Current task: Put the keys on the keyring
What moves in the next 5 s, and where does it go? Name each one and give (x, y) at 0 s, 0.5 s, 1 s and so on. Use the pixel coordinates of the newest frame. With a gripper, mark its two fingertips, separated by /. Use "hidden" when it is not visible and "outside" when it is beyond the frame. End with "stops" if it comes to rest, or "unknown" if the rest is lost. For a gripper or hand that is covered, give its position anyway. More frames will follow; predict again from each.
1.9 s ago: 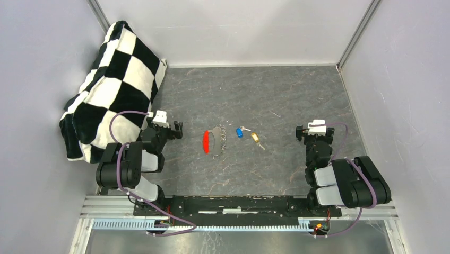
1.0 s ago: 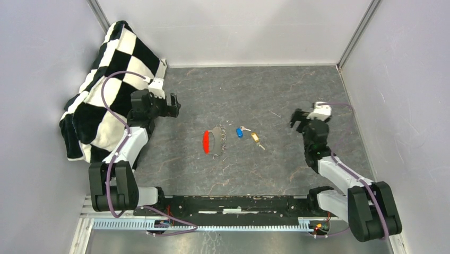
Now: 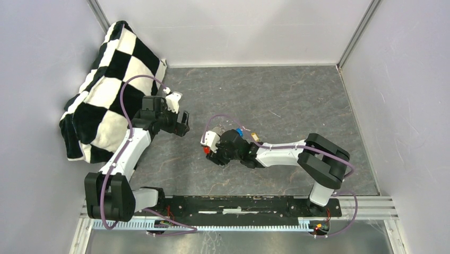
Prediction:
metal keyring with red handle: (214, 142) (215, 142) (215, 142) (209, 146) (204, 157) (211, 152) (213, 153) (204, 167) (197, 168) stops
robot's left gripper: (172, 123)/(188, 129) (171, 123)/(187, 129) (171, 124)/(186, 130) (177, 128)/(189, 138) (189, 136)/(194, 148) (199, 141)/(201, 154) (205, 147)/(206, 154) (208, 154)/(208, 155) (197, 151)/(199, 161) (192, 152)/(195, 162) (192, 150)/(195, 160)
robot's right gripper: (212, 160)/(217, 148) (214, 159)/(216, 153) (213, 155)/(213, 155) (208, 144)/(208, 144) (206, 142)/(206, 142) (208, 144)/(208, 144) (207, 146)/(207, 146) (206, 146)/(206, 146) (216, 157)/(224, 144) (217, 164)/(223, 153) (211, 167)/(218, 162)

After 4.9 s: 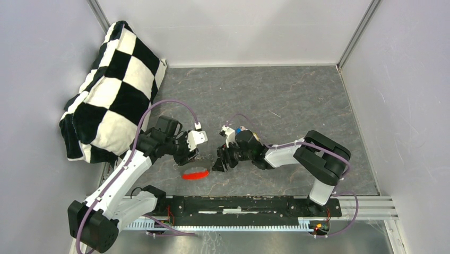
metal keyring with red handle: (195, 168) (195, 168) (196, 171) (212, 144) (202, 167) (205, 165) (211, 152) (210, 153) (209, 156) (206, 164) (203, 162)
robot's left gripper: (192, 151)/(195, 160) (192, 149)/(195, 159) (191, 148)/(195, 158) (198, 140)/(200, 151) (201, 137)/(202, 149) (201, 145)/(202, 154) (203, 147)/(203, 152) (203, 151)/(203, 158) (202, 153)/(202, 161) (203, 151)/(203, 157) (203, 154)/(203, 154)
robot's right gripper: (212, 169)/(220, 162) (210, 161)/(215, 159) (212, 157)/(212, 157) (206, 144)/(206, 144) (207, 149)/(207, 149) (204, 148)/(204, 148) (202, 152)/(202, 152) stops

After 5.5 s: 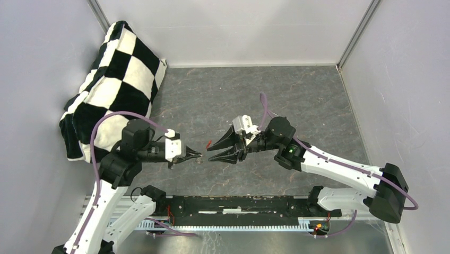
metal keyring with red handle: (205, 152) (205, 157) (208, 160) (211, 163) (216, 155) (213, 158) (209, 160) (206, 163) (206, 165) (210, 158) (214, 156)
robot's left gripper: (201, 155)/(201, 155) (204, 151)/(204, 151) (209, 149)/(209, 149) (209, 149)/(209, 149) (210, 149)/(210, 149) (208, 144)/(208, 152) (204, 151)/(203, 155) (203, 152)/(202, 158) (203, 157)/(203, 157) (208, 151)/(208, 151) (210, 153)/(210, 153)
robot's right gripper: (208, 158)/(207, 149) (212, 159)/(212, 147) (213, 155)/(214, 144) (209, 153)/(210, 145) (209, 149)/(210, 145) (207, 143)/(207, 143) (206, 151)/(206, 151) (204, 153)/(204, 153) (202, 156)/(202, 154) (222, 154)/(223, 147) (214, 156)/(215, 148)

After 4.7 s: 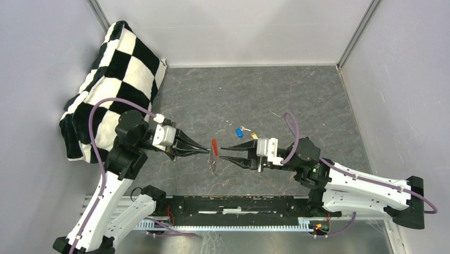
metal keyring with red handle: (214, 156) (215, 157) (205, 169) (211, 162) (214, 164) (212, 167) stops
robot's left gripper: (210, 151)/(210, 151) (210, 153)/(210, 153) (209, 155)/(209, 155) (209, 156)/(209, 156) (209, 162)/(209, 162) stops
robot's right gripper: (219, 155)/(220, 148) (212, 157)/(213, 149) (210, 155)/(210, 151) (226, 145)/(232, 129) (246, 135)/(257, 127) (240, 121)/(246, 115) (239, 128)/(243, 124) (240, 128)/(243, 125) (239, 131)/(243, 126) (239, 130)/(239, 129) (238, 130)/(238, 130)

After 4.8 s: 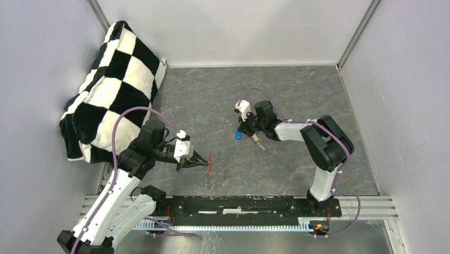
metal keyring with red handle: (210, 170) (212, 168) (211, 168) (210, 168) (210, 168) (210, 168) (212, 170) (211, 173) (203, 173) (197, 166) (198, 162)
key with blue tag: (240, 133) (240, 133) (240, 133) (239, 135) (239, 137) (234, 146) (228, 161) (211, 200) (207, 210) stops
robot's left gripper: (209, 164)/(209, 164) (208, 164)/(208, 164) (208, 163)/(208, 163) (208, 163)/(208, 163) (208, 163)/(208, 163) (209, 163)/(209, 163) (209, 166)/(209, 166) (209, 167)/(209, 167) (202, 168)/(202, 168) (195, 157)/(195, 157) (192, 156)/(192, 156)
robot's right gripper: (239, 129)/(239, 129) (239, 127)/(241, 123) (238, 128)/(240, 125) (237, 128)/(238, 128) (237, 126)/(237, 126) (235, 142)/(235, 142) (227, 156)/(227, 156) (221, 152)/(221, 151) (232, 194)/(230, 183) (215, 213)/(210, 203) (209, 216)/(205, 209)

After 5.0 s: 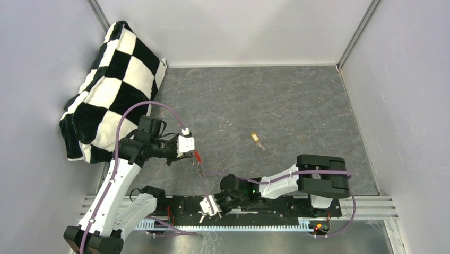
key with blue tag: (207, 210) (207, 196) (208, 182) (218, 169) stops
robot's right gripper: (210, 217)/(206, 209) (205, 203)/(205, 203) (212, 177)/(212, 177) (222, 165)/(222, 165) (221, 168)/(223, 160) (218, 155)/(226, 137) (224, 160)/(231, 142) (225, 168)/(225, 153) (223, 168)/(221, 159) (222, 165)/(221, 159) (223, 164)/(222, 159)

